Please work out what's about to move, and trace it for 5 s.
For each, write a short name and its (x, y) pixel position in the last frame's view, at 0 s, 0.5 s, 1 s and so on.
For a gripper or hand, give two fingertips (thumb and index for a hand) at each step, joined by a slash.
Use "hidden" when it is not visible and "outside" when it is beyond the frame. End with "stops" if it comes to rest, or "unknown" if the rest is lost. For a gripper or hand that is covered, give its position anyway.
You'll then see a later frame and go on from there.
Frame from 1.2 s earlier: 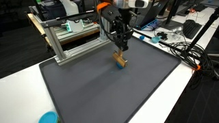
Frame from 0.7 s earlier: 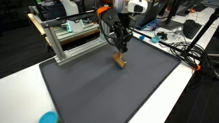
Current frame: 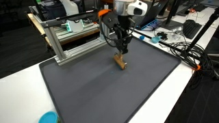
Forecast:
wooden roller: (120, 60) (120, 60) (120, 60) (121, 60) (122, 60) (123, 60) (127, 60) (131, 57) (126, 50) (124, 52) (122, 56)
gripper: (123, 48)/(119, 44) (122, 47)/(118, 43) (122, 47)/(118, 43) (124, 47)/(120, 43) (125, 47)/(121, 43) (126, 48)/(122, 43) (128, 48)/(124, 44) (131, 42)/(127, 39) (124, 31)/(121, 28) (124, 33)/(122, 29) (121, 40)/(121, 36)

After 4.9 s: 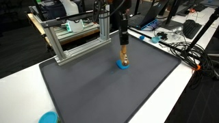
wooden roller: (124, 56) (116, 56) (119, 56) (120, 58) (122, 61) (120, 63) (114, 61) (115, 49) (114, 35) (99, 22) (96, 23)
human hand: outside outside outside outside outside outside outside outside (124, 14)/(125, 16) (122, 12)/(123, 14) (122, 10)/(123, 12)
gripper: (124, 38)/(123, 35) (117, 40)/(118, 37) (119, 41)/(121, 37) (121, 43)/(122, 39) (122, 45)/(123, 41) (123, 49)/(124, 44) (113, 49)/(115, 45) (111, 46)/(114, 42) (114, 12)/(119, 11) outside (91, 3)/(98, 2)

